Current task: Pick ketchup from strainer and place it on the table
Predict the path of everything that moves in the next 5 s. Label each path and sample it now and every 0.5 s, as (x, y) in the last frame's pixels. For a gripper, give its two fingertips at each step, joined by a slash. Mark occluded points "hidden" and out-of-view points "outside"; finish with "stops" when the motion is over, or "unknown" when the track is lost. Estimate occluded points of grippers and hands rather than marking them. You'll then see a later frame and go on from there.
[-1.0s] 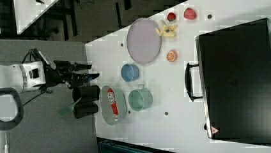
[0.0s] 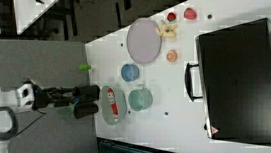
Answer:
red ketchup bottle: (113, 104) (113, 104) (113, 104) (113, 103) (113, 103) (110, 104) (106, 106) (90, 94) (99, 90) (123, 90) (148, 90)
black robot gripper: (77, 90)/(84, 98) (84, 101)/(87, 103) (92, 101)/(95, 102) (106, 101)/(108, 102) (112, 100)/(114, 101) (111, 101)/(114, 102) (107, 103)/(110, 105) (90, 92)/(94, 93) (100, 88)/(103, 89) (125, 88)/(128, 91) (150, 89)/(153, 92)

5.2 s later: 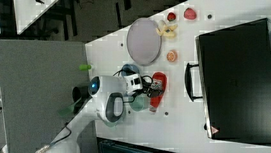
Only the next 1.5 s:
black robot gripper: (160, 89)/(163, 93) (136, 82)/(143, 89) (112, 74)/(122, 86) (98, 70)/(111, 84)

